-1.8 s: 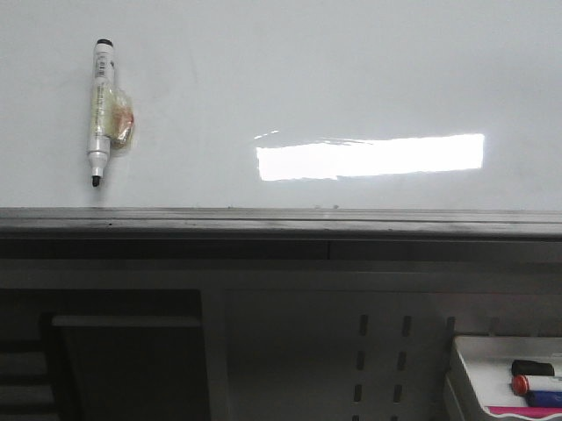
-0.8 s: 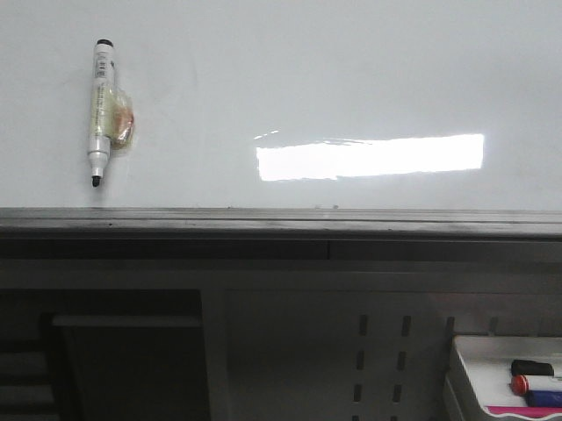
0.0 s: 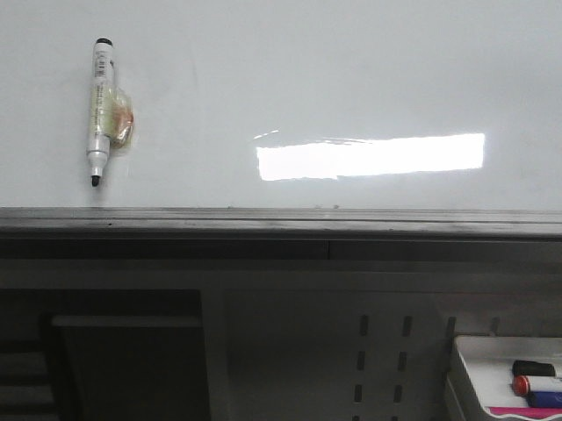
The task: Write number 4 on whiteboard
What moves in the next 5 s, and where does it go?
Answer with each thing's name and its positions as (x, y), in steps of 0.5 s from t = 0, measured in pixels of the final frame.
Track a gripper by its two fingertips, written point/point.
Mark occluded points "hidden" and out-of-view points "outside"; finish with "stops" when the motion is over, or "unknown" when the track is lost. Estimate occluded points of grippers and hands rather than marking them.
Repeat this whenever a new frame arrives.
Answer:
white marker with black tip and taped red magnet: (104, 112) (104, 112) (104, 112) (104, 112) (107, 112) (142, 119) (212, 127) (234, 121) (235, 131) (234, 61) (240, 12)
robot's left gripper: outside outside outside outside/(8, 103) (97, 145)/(137, 145) (123, 158)/(134, 159) (219, 168)/(222, 184) (217, 142)/(219, 160) (211, 152)/(213, 172) (97, 95)/(121, 140) (26, 63)/(55, 106)
robot's right gripper: outside outside outside outside outside outside outside (317, 18)/(369, 19) (316, 29)/(332, 29) outside outside

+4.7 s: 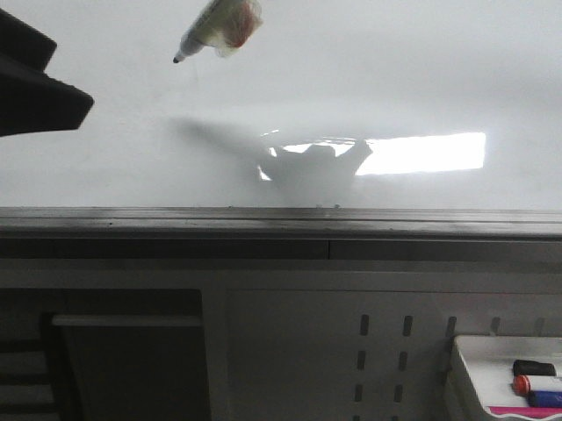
white marker with black tip and taped red magnet: (230, 8) (247, 15) (264, 23) (237, 56) (198, 95) (177, 116) (154, 110) (50, 83) (63, 98) (71, 106) (73, 106)
robot's left gripper: (49, 63)/(77, 106) (25, 65)/(54, 107) (24, 66)/(54, 108) (26, 65)/(55, 107) (122, 138)/(143, 180) (167, 160)/(174, 173) (156, 159)/(163, 167) (55, 141)/(66, 140) (67, 165)/(78, 163) (58, 160)/(91, 153) (0, 51)/(16, 47)
robot's right gripper: outside (259, 23)/(273, 22) outside (305, 19)/(318, 18) (249, 13)/(263, 12) (241, 15)/(256, 15) (223, 13)/(278, 11) (242, 28)/(295, 19) (245, 31)/(298, 23) (249, 36)/(301, 26) outside

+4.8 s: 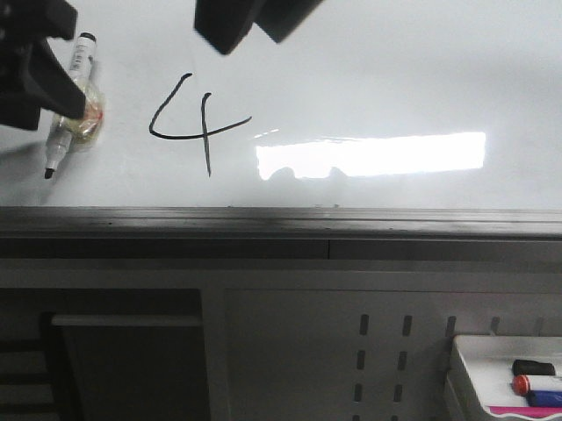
robot's left gripper: (43, 116)/(78, 107) outside outside outside outside outside stops

